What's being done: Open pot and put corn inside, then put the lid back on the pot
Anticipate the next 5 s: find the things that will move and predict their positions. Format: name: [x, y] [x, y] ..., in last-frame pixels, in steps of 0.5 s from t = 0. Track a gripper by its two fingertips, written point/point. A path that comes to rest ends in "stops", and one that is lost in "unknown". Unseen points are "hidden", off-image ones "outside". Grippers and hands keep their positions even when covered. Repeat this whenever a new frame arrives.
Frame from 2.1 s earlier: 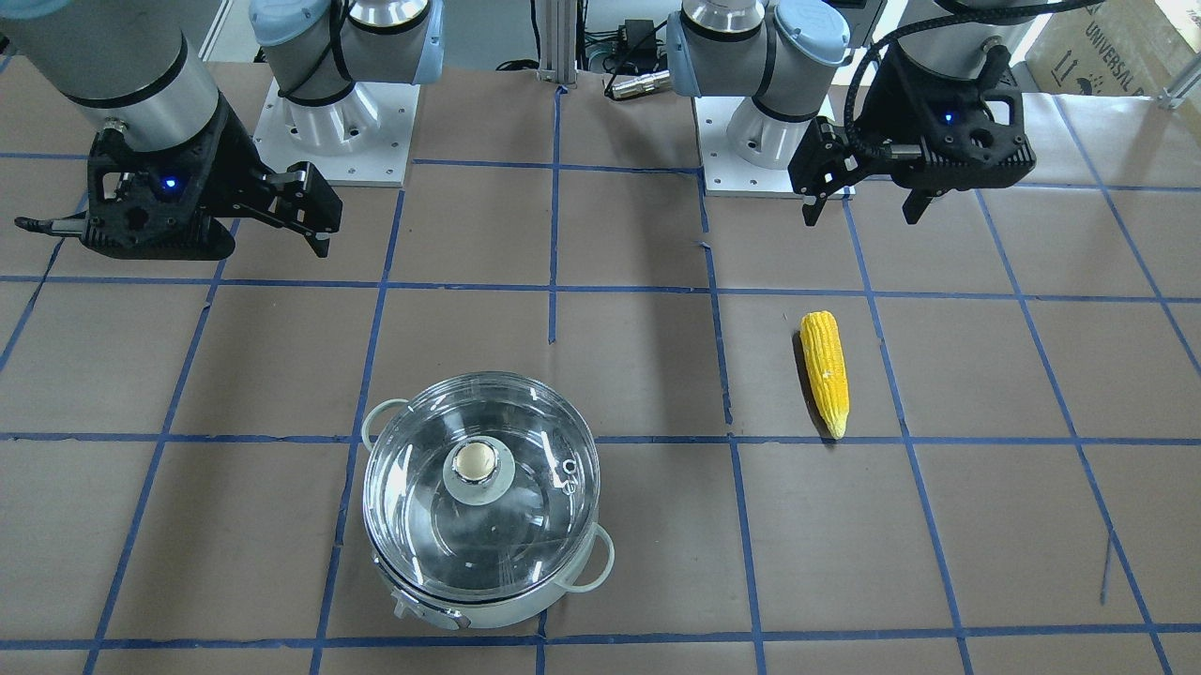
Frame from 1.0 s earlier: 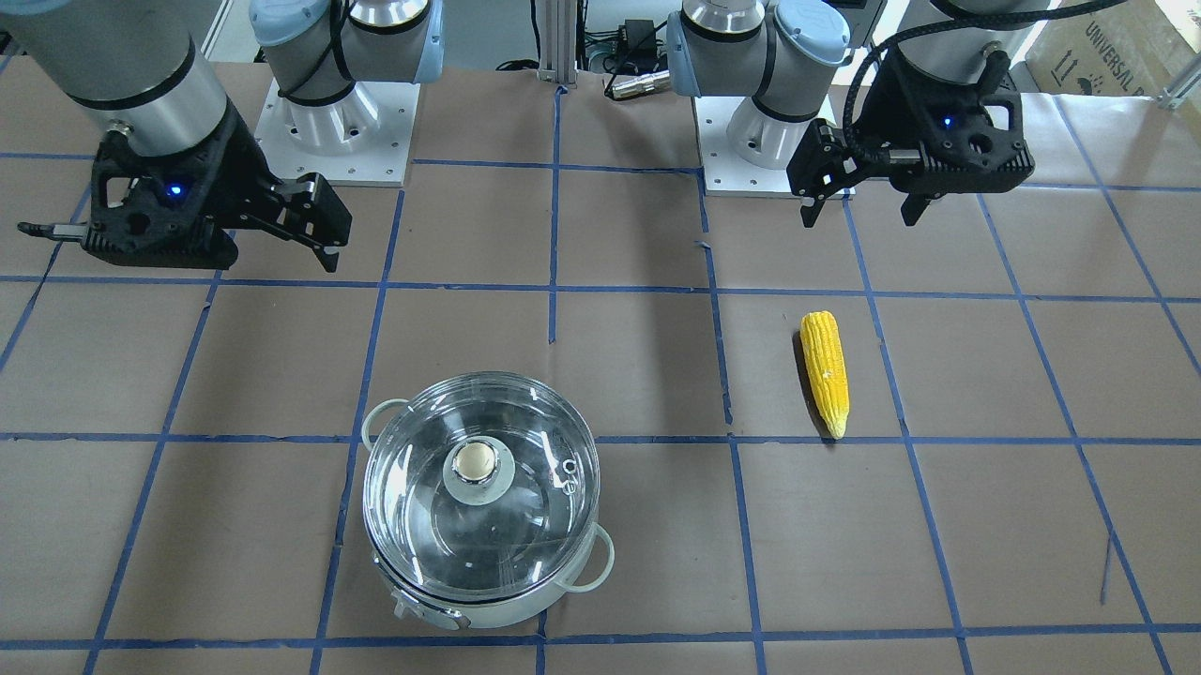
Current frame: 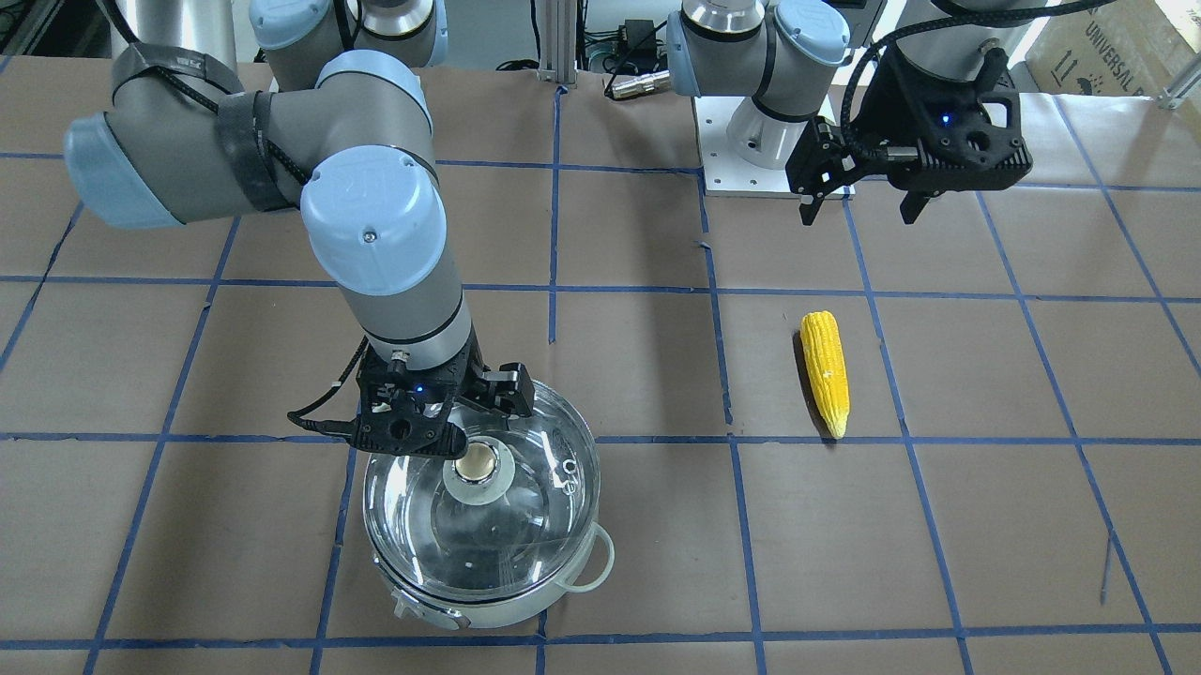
glass pot lid: [480, 486] [480, 486] [480, 486] [480, 486] [477, 481] [454, 452] [403, 409] [327, 351] [255, 296] stops
robot's left gripper: [900, 218]/[808, 220] [899, 219]/[808, 220] [896, 220]/[805, 221] [896, 220]/[805, 221] [898, 220]/[806, 221] [902, 218]/[810, 220] [892, 220]/[803, 220] [899, 274]/[821, 272] [871, 342]/[805, 340] [855, 368]/[793, 365] [851, 361]/[793, 360]
robot's right gripper: [508, 429]/[423, 420] [512, 452]/[426, 443] [511, 458]/[428, 449] [506, 463]/[441, 457] [499, 467]/[452, 462] [485, 440]/[436, 435] [384, 367]/[327, 361] [267, 294]/[208, 290] [267, 267]/[213, 265] stops

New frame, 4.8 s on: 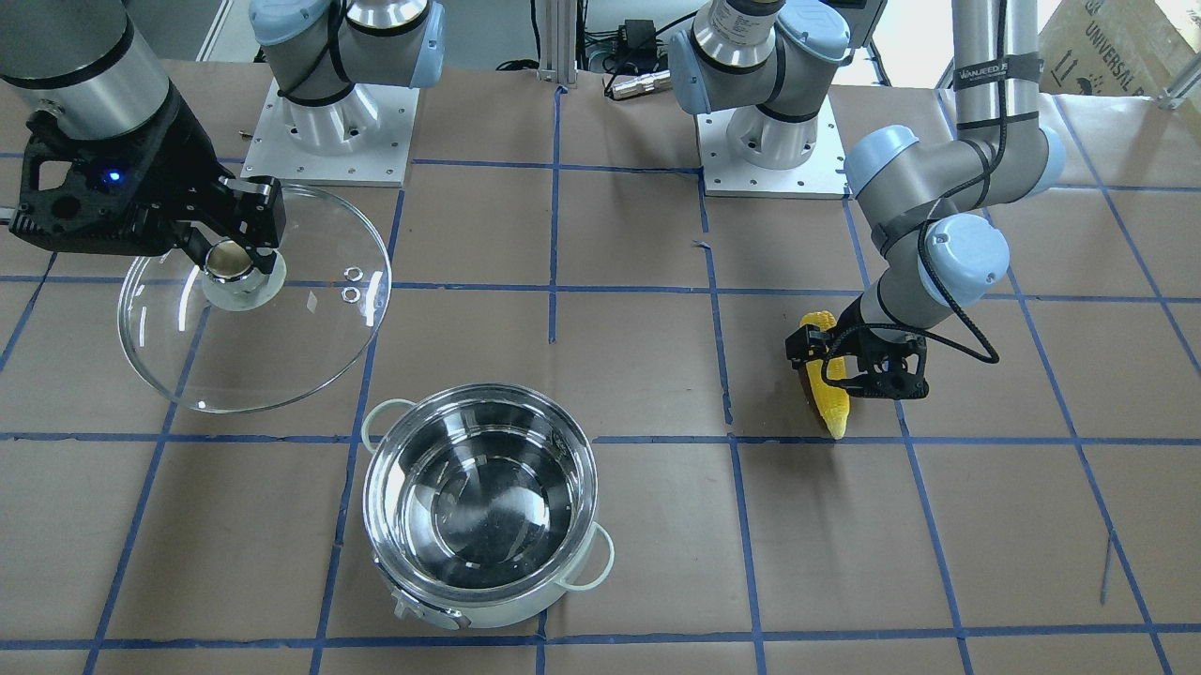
glass pot lid: [253, 296] [248, 298] [245, 304] [242, 311] [242, 313] [242, 315] [242, 315] [242, 315] [267, 328] [308, 349] [349, 370]
yellow corn cob: [824, 373] [824, 373] [830, 380] [837, 388] [735, 432] [634, 475] [580, 489] [525, 503] [498, 507] [489, 505] [480, 503]
robot's left gripper: [855, 364]/[795, 363] [845, 360]/[790, 359] [833, 366]/[807, 365] [834, 377]/[814, 376] [769, 408]/[746, 409] [638, 449]/[612, 450] [563, 478]/[537, 478] [529, 481]/[506, 479] [539, 483]/[473, 477] [618, 464]/[531, 457] [803, 376]/[715, 370]
robot's right gripper: [266, 268]/[213, 265] [260, 267]/[206, 265] [254, 268]/[200, 266] [253, 280]/[199, 277] [254, 284]/[200, 282] [254, 284]/[200, 282] [254, 284]/[200, 282] [253, 284]/[200, 282] [253, 285]/[200, 282] [255, 285]/[201, 283] [344, 325]/[290, 325]

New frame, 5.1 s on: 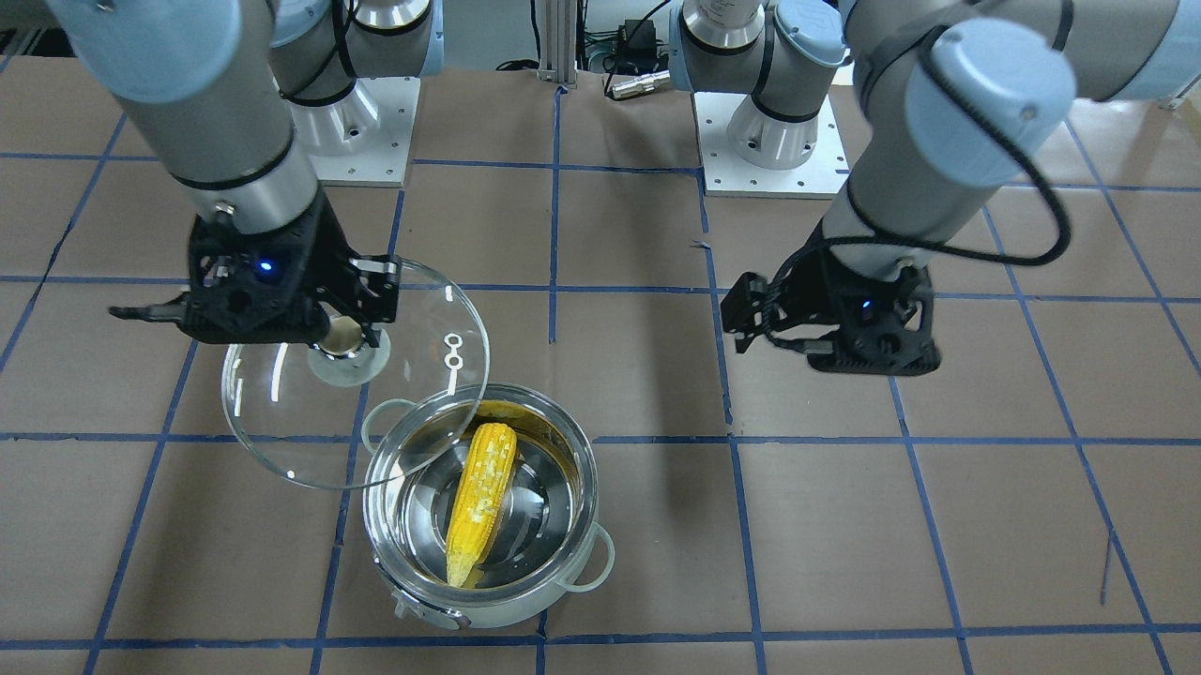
glass pot lid: [355, 373] [403, 414] [451, 455] [486, 486] stops
robot's left gripper: [823, 355]/[735, 350] [887, 243]/[793, 243] [878, 237]/[784, 236] [896, 243]/[801, 243] stops
robot's right gripper: [365, 338]/[312, 339] [467, 428]/[417, 430] [505, 459]/[458, 463] [507, 461]/[460, 465] [503, 463]/[456, 467] stops

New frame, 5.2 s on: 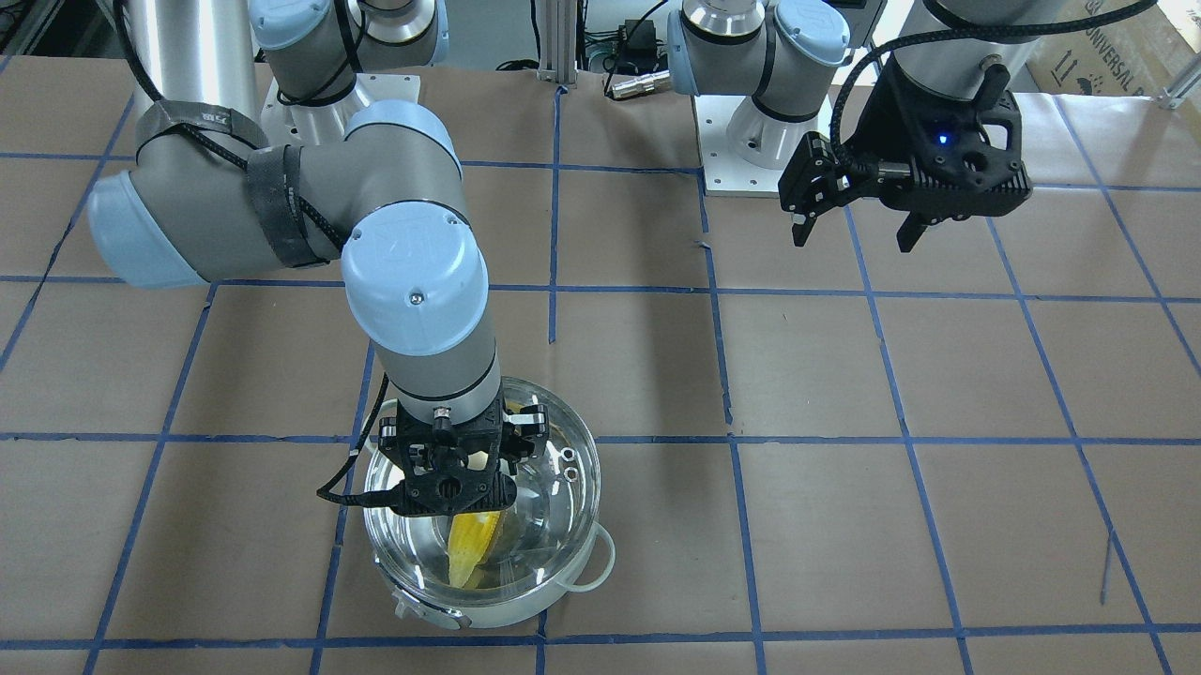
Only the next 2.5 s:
robot's right gripper: [509, 468]/[445, 473] [506, 470]/[447, 475] [494, 472]/[446, 476] [502, 471]/[438, 475] [480, 467]/[400, 472] [380, 357]/[275, 353]

